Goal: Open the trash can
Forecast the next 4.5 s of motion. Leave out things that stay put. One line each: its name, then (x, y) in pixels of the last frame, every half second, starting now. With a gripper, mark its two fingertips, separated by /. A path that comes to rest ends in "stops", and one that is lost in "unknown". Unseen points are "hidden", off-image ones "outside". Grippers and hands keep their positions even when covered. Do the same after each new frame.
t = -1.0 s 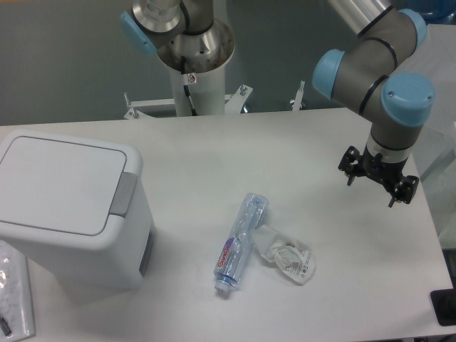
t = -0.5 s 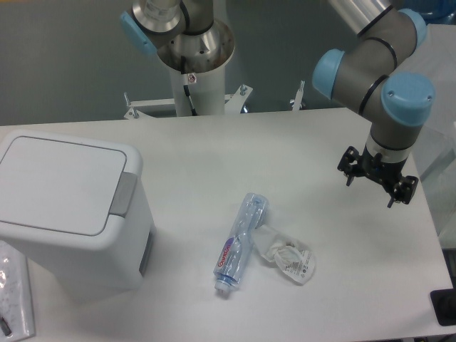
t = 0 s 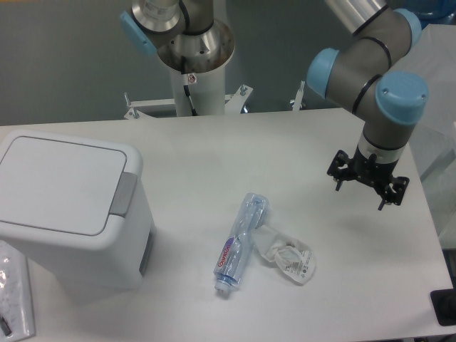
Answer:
white trash can lid: (60, 185) (60, 185) (60, 185) (60, 185) (60, 185) (60, 185) (58, 182) (12, 159) (4, 159) (4, 160)
gripper: (380, 207)/(340, 189) (357, 219)/(315, 204) (314, 233)/(266, 222) (244, 226)/(192, 211) (202, 216)/(149, 198) (178, 216)/(128, 195) (177, 220)/(127, 200) (178, 221)/(128, 201) (199, 225)/(147, 206) (297, 216)/(247, 208)

